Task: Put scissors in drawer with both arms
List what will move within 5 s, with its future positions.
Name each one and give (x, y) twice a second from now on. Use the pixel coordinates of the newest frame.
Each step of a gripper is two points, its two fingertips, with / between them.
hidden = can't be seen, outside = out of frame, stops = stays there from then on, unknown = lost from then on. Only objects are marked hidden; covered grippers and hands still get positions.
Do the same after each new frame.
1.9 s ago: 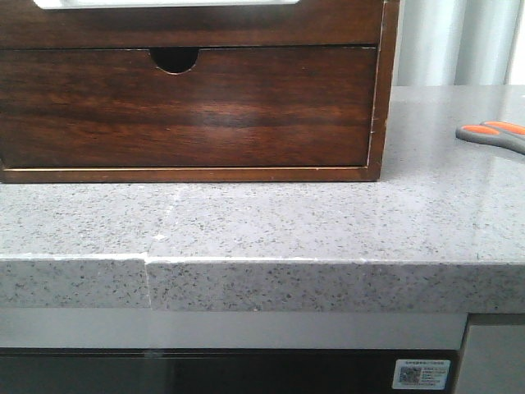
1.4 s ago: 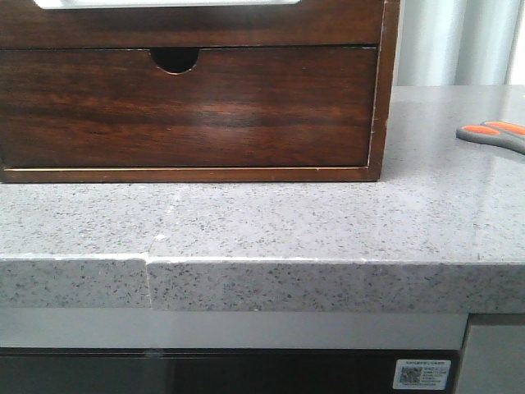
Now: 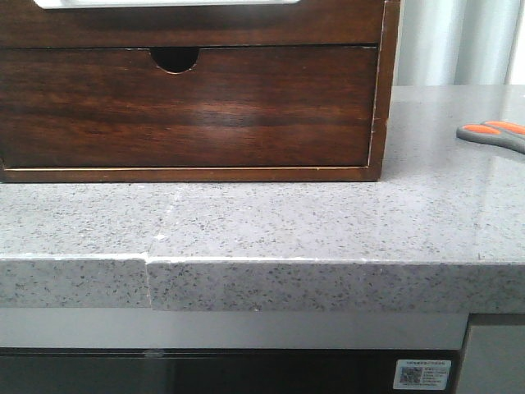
wooden drawer with white handle: (185, 20) (186, 20) (186, 20) (186, 20) (187, 20) (191, 23) (197, 28) stops
left gripper: outside outside outside (113, 23)/(107, 0) (112, 11)/(108, 0) (94, 6)/(93, 0) (68, 12)/(66, 0) (65, 21)/(60, 0) outside outside outside

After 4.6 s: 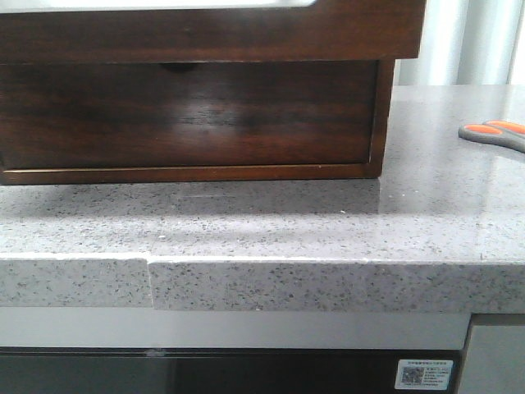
orange and grey scissors: (504, 137) (504, 137) (504, 137) (506, 136) (508, 135) (507, 134) (507, 134) (507, 134) (507, 101) (502, 3) hidden

